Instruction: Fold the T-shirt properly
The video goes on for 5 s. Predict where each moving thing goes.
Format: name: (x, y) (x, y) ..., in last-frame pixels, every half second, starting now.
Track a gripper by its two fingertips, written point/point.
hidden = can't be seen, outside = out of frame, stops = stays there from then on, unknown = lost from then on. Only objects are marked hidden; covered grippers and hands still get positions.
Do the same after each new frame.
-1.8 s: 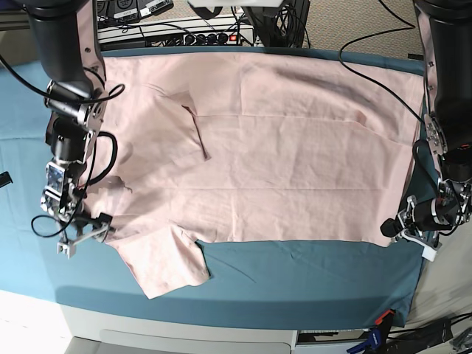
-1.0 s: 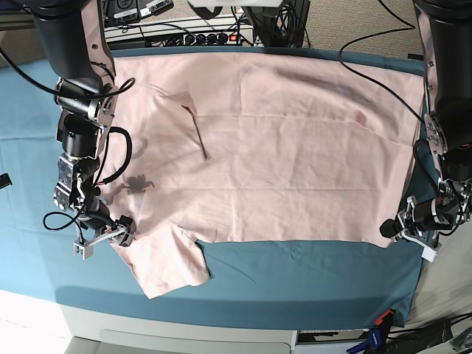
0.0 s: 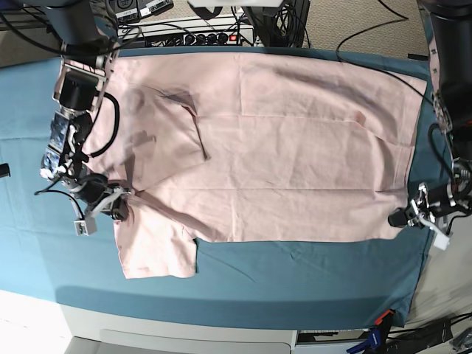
pink T-shirt: (247, 153) (242, 139) (238, 131) (233, 123) (234, 121) (235, 121) (237, 120) (236, 121) (236, 117) stops
robot's left gripper: (394, 227)/(393, 228) (413, 210)/(412, 210) (411, 179)/(410, 179) (415, 173)/(415, 174) (421, 172)/(417, 177) (420, 172)/(416, 177) (420, 177)/(416, 181) stops
robot's right gripper: (128, 210)/(127, 210) (119, 180)/(118, 180) (120, 153)/(119, 154) (92, 152)/(91, 152) (97, 145)/(84, 145) (84, 203)/(71, 201) (125, 200)/(117, 195) (134, 205)/(134, 205) (157, 157)/(157, 157) (175, 111)/(175, 112) (164, 84)/(164, 84)

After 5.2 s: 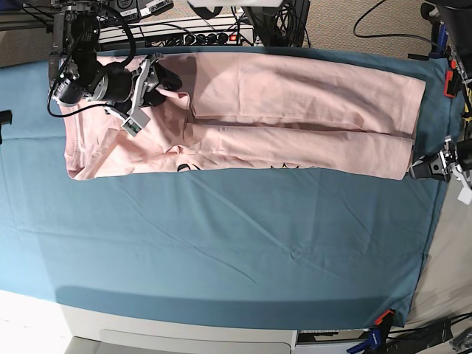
pink T-shirt: (239, 114) (239, 114) (239, 114) (239, 114) (239, 114) (239, 114) (239, 114) (239, 114) (233, 114) (217, 114) (199, 114)
robot's left gripper: (419, 176)/(414, 180) (435, 144)/(430, 150) (413, 148)/(407, 153) (412, 151)/(403, 151) (409, 143)/(400, 143) (400, 142)/(394, 142) (394, 141)/(393, 141) (394, 141)/(393, 141) (376, 148)/(375, 147) (326, 141)/(325, 139) (275, 132)/(274, 129)
robot's right gripper: (176, 78)/(162, 91) (156, 124)/(139, 134) (156, 126)/(139, 136) (156, 126)/(139, 136) (156, 126)/(139, 136) (156, 127)/(139, 136) (153, 128)/(135, 137) (153, 128)/(135, 137) (123, 129)/(103, 135) (83, 129)/(63, 130) (83, 131)/(63, 131)

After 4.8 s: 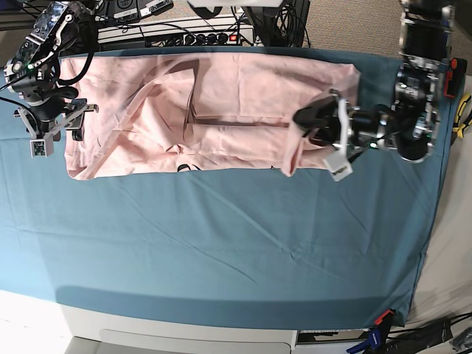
pink T-shirt: (206, 114) (188, 114) (176, 114) (176, 114) (176, 114) (176, 114) (172, 114) (166, 114) (161, 114) (165, 115) (172, 116)
robot's left gripper: (298, 125)/(297, 123) (242, 136)/(240, 134) (184, 127)/(183, 124) (176, 131)/(171, 120) (176, 136)/(176, 135) (237, 140)/(237, 140) (235, 122)/(234, 122) (231, 124)/(231, 124) (180, 100)/(180, 100) (211, 127)/(211, 127) (244, 149)/(243, 148)
robot's right gripper: (83, 130)/(63, 131) (84, 130)/(64, 130) (88, 122)/(70, 121) (90, 124)/(72, 123) stops

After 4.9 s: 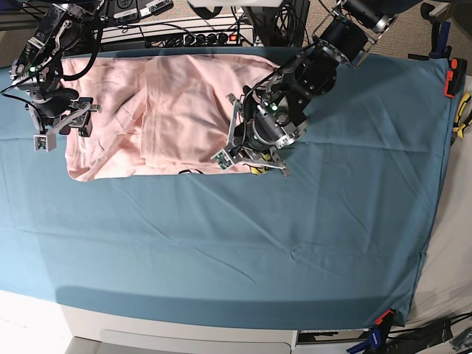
pink T-shirt: (172, 116) (173, 116) (175, 116) (175, 116) (175, 116) (175, 116) (176, 116) (178, 116) (190, 117) (211, 117) (219, 116)
robot's left gripper: (243, 149)/(243, 148) (248, 159)/(236, 144) (296, 180)/(282, 169) (324, 186)/(310, 175) (420, 228)/(403, 221) (436, 220)/(420, 215) (436, 220)/(420, 215) (436, 222)/(419, 217) (438, 223)/(422, 217) outside/(464, 220) outside
robot's right gripper: (92, 126)/(74, 125) (90, 130)/(71, 128) (63, 139)/(44, 137) (28, 134)/(14, 127) (70, 127)/(64, 120) (92, 132)/(88, 126) (93, 130)/(89, 125) (105, 129)/(101, 126) (115, 148)/(114, 148) (186, 123)/(185, 123) (216, 125)/(215, 126)

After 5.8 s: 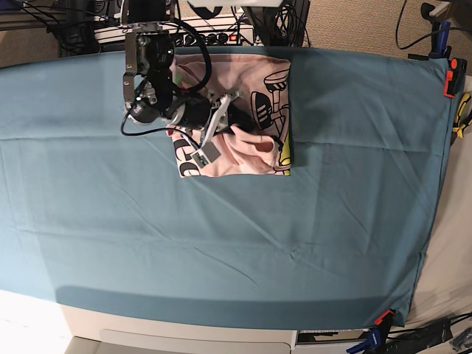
robot's left gripper: outside outside outside (444, 176)/(433, 170) (408, 133)/(398, 127) (403, 131)/(393, 125) (394, 109)/(384, 104) (370, 92)/(360, 85) (356, 86)/(344, 77) (310, 78)/(294, 66) (310, 83)/(289, 69)
robot's right gripper: (252, 119)/(251, 120) (266, 124)/(256, 130) (184, 132)/(166, 142) (117, 112)/(117, 112) (189, 106)/(189, 106) (263, 74)/(257, 82) (192, 157)/(178, 162) (200, 179)/(191, 178) (197, 176)/(194, 176) stops

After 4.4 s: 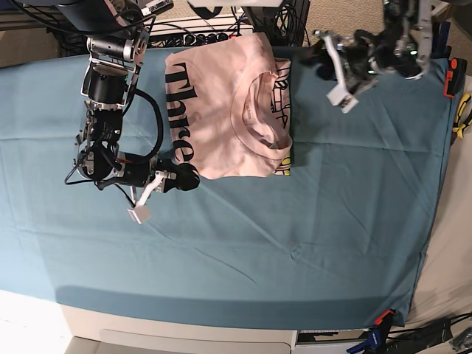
pink T-shirt: (229, 109) (229, 109) (229, 109) (229, 108) (230, 109) (232, 109) (232, 115) (236, 120) (241, 126) (246, 131) (251, 136)
robot's left gripper: (318, 76)/(303, 65) (310, 81)/(290, 67) (301, 84)/(280, 70) (274, 83)/(254, 66) (284, 84)/(263, 67) (278, 79)/(275, 77) (285, 95)/(282, 93) (291, 111)/(288, 109) (298, 121)/(295, 118) (302, 140)/(299, 138) (310, 171)/(307, 169)
robot's right gripper: (197, 176)/(194, 176) (197, 176)/(194, 176) (197, 176)/(194, 176) (197, 176)/(194, 176) (197, 176)/(194, 176) (196, 176)/(196, 176) (185, 176)/(185, 176) (187, 156)/(187, 156) (185, 153)/(185, 153) (187, 136)/(187, 136) (189, 105)/(189, 105)

